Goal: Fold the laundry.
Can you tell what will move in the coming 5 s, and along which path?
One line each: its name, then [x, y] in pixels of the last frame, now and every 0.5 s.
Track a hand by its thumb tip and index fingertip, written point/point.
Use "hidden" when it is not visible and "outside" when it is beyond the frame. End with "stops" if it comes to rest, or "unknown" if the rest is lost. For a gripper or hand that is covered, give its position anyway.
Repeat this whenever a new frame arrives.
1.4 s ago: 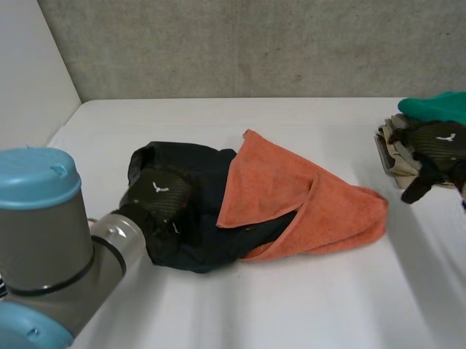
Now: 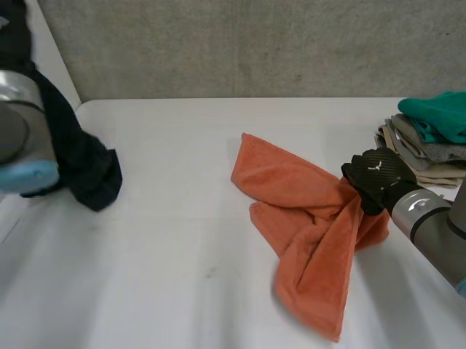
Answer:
orange towel: [309, 223] [305, 225] [300, 226] [304, 227] [299, 175] [217, 161] [220, 182] [223, 203] [230, 163] [236, 66] [239, 154]
black garment: [64, 144] [61, 165] [55, 173] stops
left robot hand: [32, 55]/[28, 7] [144, 148]/[148, 78] [222, 204]/[241, 138] [256, 235]/[283, 189] [228, 147]/[245, 108] [159, 80]/[169, 40] [152, 109]/[162, 73] [145, 138]/[154, 107] [131, 85]/[137, 60] [103, 29]/[102, 5] [129, 184]/[141, 152]
right robot hand: [365, 207]/[349, 182] [329, 240]/[294, 192] [328, 251]/[279, 182] [381, 241]/[349, 179] [372, 147]/[356, 110] [384, 55]/[379, 25] [370, 116]/[358, 89] [355, 176]/[338, 153] [366, 115]/[355, 92] [385, 32]/[382, 8] [398, 172]/[386, 150]

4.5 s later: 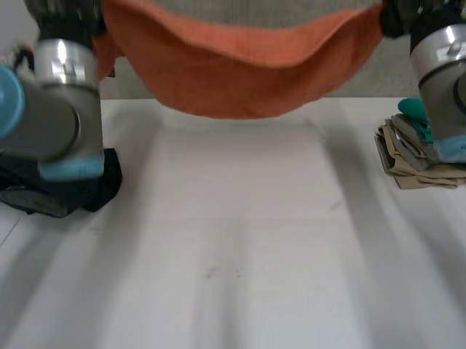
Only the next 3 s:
orange towel: [237, 62] [239, 158] [247, 193] [250, 194] [250, 195] [250, 195] [266, 215]
left robot hand: [102, 28]/[100, 4] [130, 191]/[143, 159] [129, 251]/[154, 197] [130, 227]/[155, 181] [137, 217]/[159, 189] [127, 222]/[148, 198] [92, 246]/[112, 218]
right robot hand: [385, 31]/[383, 6] [399, 178]/[386, 156] [426, 213]/[413, 192] [432, 212]/[419, 191] [428, 219]/[414, 198] [428, 228]/[414, 207] [460, 258]/[447, 229]

